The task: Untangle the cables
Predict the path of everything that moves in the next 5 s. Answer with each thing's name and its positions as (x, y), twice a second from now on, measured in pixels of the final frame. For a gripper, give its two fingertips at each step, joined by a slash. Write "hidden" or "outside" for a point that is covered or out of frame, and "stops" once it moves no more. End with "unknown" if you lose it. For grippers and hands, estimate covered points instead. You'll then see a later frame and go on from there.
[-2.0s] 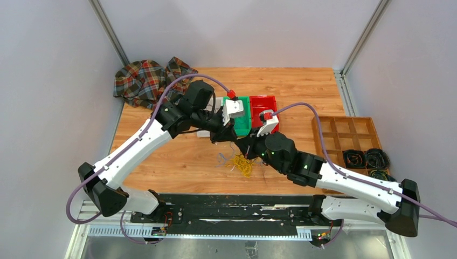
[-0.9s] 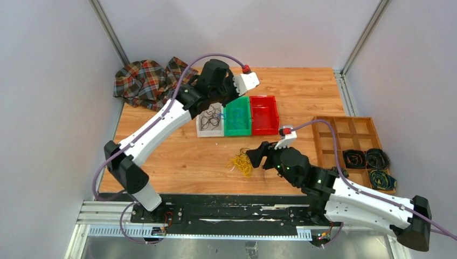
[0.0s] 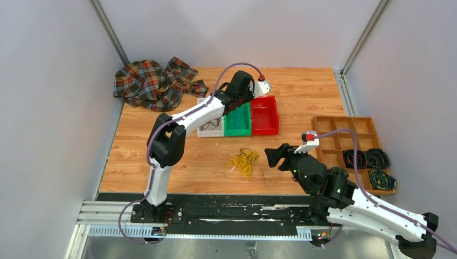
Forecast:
yellow cable: (243, 162) (243, 162) (243, 162) (243, 162) (245, 162) (242, 159) (233, 159) (228, 159) (226, 156) (224, 151) (237, 133)
yellow cable: (243, 165) (243, 165) (243, 165) (243, 165) (245, 165) (242, 162) (232, 163) (227, 162) (225, 159) (224, 156) (225, 168)
yellow cable: (243, 165) (243, 165) (243, 165) (243, 165) (245, 165) (243, 163) (234, 164) (229, 164) (228, 162) (226, 160) (226, 170)
black cable: (246, 154) (246, 154) (246, 154) (246, 154) (247, 154) (247, 154) (239, 153) (235, 156) hidden hidden (223, 162)
robot's left gripper: (243, 94)/(243, 94) (235, 106)/(236, 108) (236, 91)/(244, 109) (227, 152)/(227, 167) (229, 157)/(232, 168) (226, 159)/(226, 159) (226, 141)/(226, 141) (224, 142)/(224, 142) (225, 143)/(225, 143) (229, 141)/(229, 141) (232, 111)/(232, 111)
robot's right gripper: (266, 148)/(280, 148) (269, 149)/(282, 150) (266, 151)/(280, 151) (260, 159)/(271, 159) (261, 159)/(271, 160) (261, 157)/(272, 157) (243, 151)/(256, 144) (228, 146)/(240, 137) (225, 141)/(236, 134) (223, 139)/(232, 134) (231, 150)/(237, 147)

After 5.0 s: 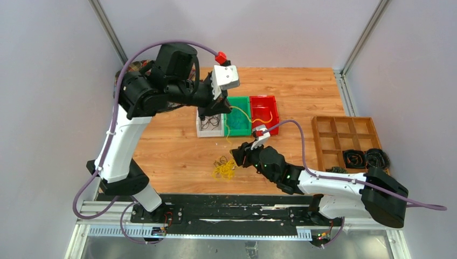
yellow cable: (237, 132) (235, 128) (234, 128) (233, 129) (219, 103) (188, 64) (154, 65) (127, 88) (155, 68) (169, 64) (166, 74)
yellow cable: (225, 168) (226, 159) (227, 161) (228, 163) (226, 163) (227, 166) (202, 154) (132, 150) (199, 145) (211, 139) (164, 151)
yellow cable: (226, 170) (227, 168) (228, 168) (228, 168) (228, 169) (229, 170) (234, 171) stops
robot's left gripper: (232, 111)/(232, 111) (230, 102)/(230, 102) (230, 101)/(230, 101) (228, 99)/(228, 99) (205, 63)/(205, 63) (160, 13)/(160, 13) outside outside outside (135, 6)/(135, 6) (158, 21)/(158, 21)
robot's right gripper: (231, 150)/(237, 147) (235, 145)/(247, 141) (224, 140)/(237, 132) (218, 139)/(225, 135) (225, 155)/(231, 153) (229, 160)/(234, 158) (229, 163)/(238, 160) (225, 156)/(237, 151) (205, 147)/(218, 138) (213, 153)/(216, 151) (207, 154)/(219, 146)

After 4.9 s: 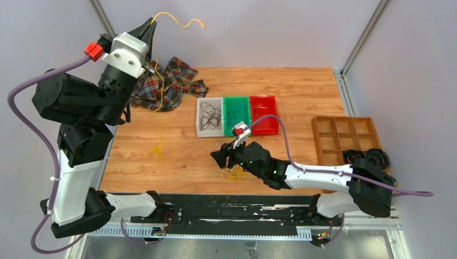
yellow cable: (164, 74) (178, 75) (181, 79) (177, 85) (176, 86) (175, 86) (174, 86) (196, 106) (220, 143) (227, 163) (221, 158)
yellow cable: (157, 151) (199, 153) (205, 147) (186, 152) (188, 156) (188, 158) (188, 156) (207, 154) (224, 160) (229, 166) (225, 161)
robot's left gripper: (156, 19)/(156, 19) (160, 23)/(160, 23) (155, 28)/(156, 28) (160, 32)/(160, 32) (157, 32)/(158, 32) (155, 30)/(155, 31) (153, 28)/(153, 29) (159, 58)/(159, 58) (183, 142)/(186, 149) (202, 142)/(205, 159) (212, 141)/(212, 147)
robot's right gripper: (211, 153)/(220, 147) (194, 157)/(206, 145) (216, 145)/(223, 140) (201, 145)/(212, 137) (194, 156)/(205, 146) (194, 149)/(203, 140) (184, 146)/(192, 138) (204, 139)/(204, 139) (225, 146)/(225, 146) (223, 148)/(223, 148) (217, 148)/(217, 148)

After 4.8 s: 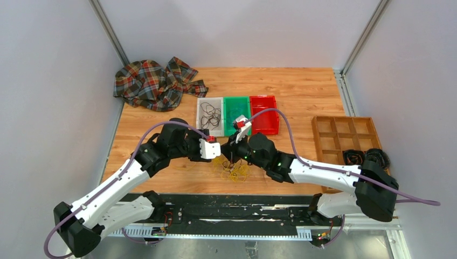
yellow cable: (222, 162) (219, 148) (211, 149) (206, 155) (204, 154) (205, 153) (212, 151) (211, 138) (202, 114) (200, 102) (205, 122)
yellow cable: (226, 165) (223, 151) (215, 149) (209, 155) (210, 160) hidden (217, 167) (224, 173) (227, 188) (228, 202) (228, 202)
robot's left gripper: (209, 136)/(210, 151) (213, 137)/(213, 137) (218, 139)/(218, 139) (214, 134)/(214, 134) (214, 135)/(214, 135) (216, 131)/(216, 131) (216, 117)/(216, 117) (209, 92)/(209, 92) (198, 63)/(198, 63) (188, 47)/(188, 47) (200, 76)/(200, 76)
robot's right gripper: (218, 147)/(218, 147) (215, 148)/(217, 147) (213, 142)/(216, 140) (215, 145)/(224, 139) (210, 150)/(220, 139) (198, 149)/(200, 146) (198, 152)/(199, 152) (204, 157)/(205, 156) (212, 164)/(213, 163) (213, 164)/(219, 159) (210, 138)/(220, 128)

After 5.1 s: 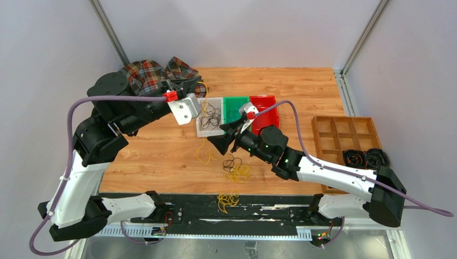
yellow cable: (205, 131) (207, 117) (212, 111) (238, 106) (263, 117) (263, 113) (262, 109) (262, 111) (262, 112) (260, 114) (261, 116)
robot's left gripper: (202, 79)/(202, 79) (205, 84)/(205, 84) (204, 85)/(204, 85) (219, 106)/(219, 106) (249, 80)/(249, 80) (250, 66)/(254, 76) (203, 67)/(214, 86) (204, 75)/(215, 93) stops
robot's right gripper: (208, 136)/(219, 126) (198, 137)/(207, 128) (208, 125)/(208, 125) (251, 100)/(251, 100) (264, 96)/(264, 96) (270, 80)/(270, 80) (270, 89)/(271, 89) (267, 93)/(267, 93) (275, 107)/(275, 107) (265, 119)/(267, 120) (265, 103)/(276, 105)

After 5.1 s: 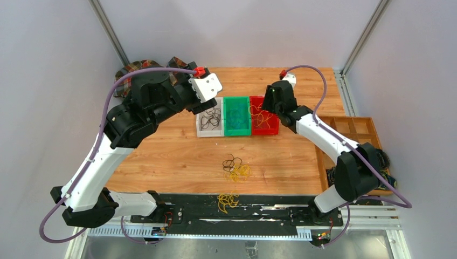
yellow cable: (228, 202) (228, 202) (228, 202) (228, 202) (228, 202) (228, 202) (226, 202) (223, 196) (238, 159) (253, 128) (266, 104)
robot's left gripper: (203, 73)/(214, 92) (203, 73)/(214, 92) (203, 79)/(213, 98) (203, 118)/(207, 137) (202, 118)/(206, 137) (202, 117)/(206, 137) (202, 116)/(206, 136) (201, 115)/(205, 135) (189, 116)/(199, 135) (190, 124)/(200, 145) (188, 127)/(198, 147)
robot's right gripper: (264, 102)/(275, 105) (263, 116)/(264, 116) (256, 113)/(272, 113) (242, 184)/(254, 174) (236, 201)/(245, 191) (229, 200)/(237, 191) (229, 200)/(235, 192) (231, 188)/(231, 188) (246, 149)/(246, 148) (264, 104)/(265, 104) (275, 94)/(275, 94)

